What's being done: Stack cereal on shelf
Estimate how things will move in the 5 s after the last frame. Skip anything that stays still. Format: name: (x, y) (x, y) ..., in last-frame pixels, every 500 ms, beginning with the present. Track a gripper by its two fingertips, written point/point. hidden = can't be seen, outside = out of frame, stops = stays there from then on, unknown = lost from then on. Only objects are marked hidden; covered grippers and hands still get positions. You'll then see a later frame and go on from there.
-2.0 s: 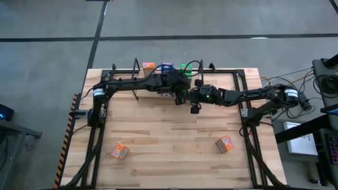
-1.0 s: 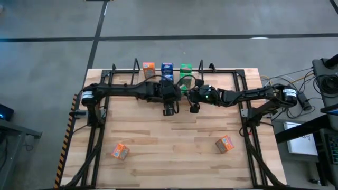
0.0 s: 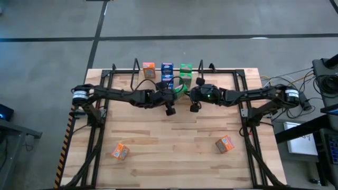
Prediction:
robot's left gripper: (175, 95)/(176, 98) (175, 93)/(176, 96) (175, 93)/(177, 96) (176, 93)/(177, 96) (176, 93)/(177, 96) (176, 92)/(177, 95) (177, 93)/(178, 96) (169, 96)/(170, 100) (165, 99)/(166, 103) stops
robot's right gripper: (184, 93)/(184, 93) (187, 91)/(187, 91) (185, 93)/(185, 86) (183, 94)/(181, 86) (181, 92)/(180, 83) (182, 93)/(181, 86) (183, 91)/(182, 87) (184, 89)/(184, 85) stops

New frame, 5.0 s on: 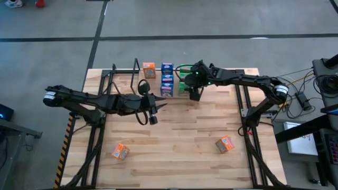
orange cereal box: (120, 152) (120, 152) (120, 152) (120, 152) (120, 152) hidden hidden hidden (146, 135) hidden hidden
robot's left gripper: (166, 99)/(167, 103) (165, 102)/(166, 106) (153, 112)/(154, 115) (138, 130)/(140, 132) (117, 144)/(125, 148) (112, 148)/(120, 153) (114, 149)/(122, 154) (115, 150)/(121, 153) (133, 137)/(136, 141) (141, 106)/(142, 111) (142, 84)/(142, 89)
robot's right gripper: (184, 90)/(184, 84) (186, 86)/(187, 79) (192, 98)/(192, 91) (190, 107)/(189, 101) stops

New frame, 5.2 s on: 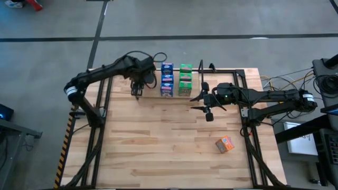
robot's left gripper: (142, 81)/(141, 86) (147, 75)/(146, 79) (147, 77)/(146, 81) (147, 76)/(146, 81) (146, 76)/(146, 80) (146, 76)/(146, 82) (147, 75)/(147, 81) (148, 74)/(148, 81) (142, 73)/(143, 78) (137, 77)/(137, 77) (139, 76)/(139, 76)

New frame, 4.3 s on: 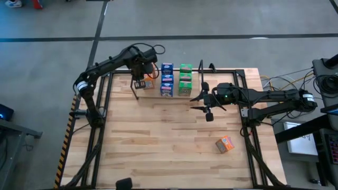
orange cereal box: (225, 145) (225, 145) (225, 145) (225, 145) (225, 145) (225, 145) (225, 145) (225, 145) (225, 145) (224, 144) (216, 141)
robot's left gripper: (138, 78)/(138, 79) (138, 77)/(138, 77) (140, 76)/(140, 76) (141, 75)/(141, 75) (157, 84)/(157, 85) (158, 112)/(158, 113) (156, 122)/(156, 123) stops
robot's right gripper: (190, 108)/(190, 102) (190, 108)/(190, 102) (190, 108)/(190, 102) (190, 108)/(190, 102) (191, 113)/(191, 108) (193, 130)/(193, 126) (214, 139)/(217, 135) (225, 146)/(232, 141) (224, 146)/(231, 140) (222, 147)/(227, 143) (214, 145)/(217, 141)

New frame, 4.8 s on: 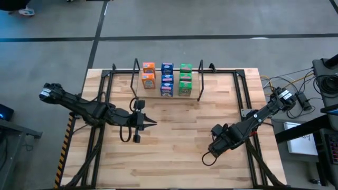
orange cereal box: (223, 144) (204, 137) (185, 131) (171, 117) (160, 101) (153, 89) (147, 92) stops
robot's left gripper: (157, 123)/(157, 123) (155, 122)/(155, 123) (147, 116)/(147, 116) (143, 114)/(143, 114) (143, 111)/(143, 112) (135, 97)/(135, 97) (127, 92)/(127, 93) (128, 93)/(128, 93) (129, 93)/(129, 94) (131, 95)/(131, 95) (136, 98)/(136, 99)
robot's right gripper: (221, 147)/(225, 143) (205, 141)/(207, 136) (191, 136)/(193, 131) (179, 124)/(180, 118) (169, 104)/(169, 98) (157, 93)/(157, 87) (151, 94)/(151, 89) (152, 93)/(152, 88) (152, 93)/(152, 87) (149, 93)/(149, 86) (148, 94)/(148, 87)

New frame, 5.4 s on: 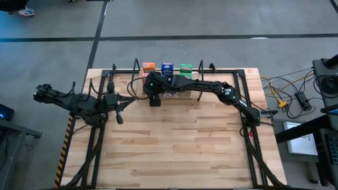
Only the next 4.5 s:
robot's left gripper: (135, 98)/(135, 98) (141, 105)/(141, 106) (146, 114)/(146, 115) (149, 103)/(149, 103) (149, 97)/(149, 97) (149, 93)/(149, 93) stops
robot's right gripper: (148, 94)/(148, 86) (148, 92)/(148, 84) (149, 92)/(149, 85) (149, 91)/(149, 84) (153, 90)/(152, 82) (160, 95)/(160, 87) (165, 105)/(164, 96) (158, 107)/(157, 101) (154, 94)/(154, 94) (153, 91)/(153, 91)

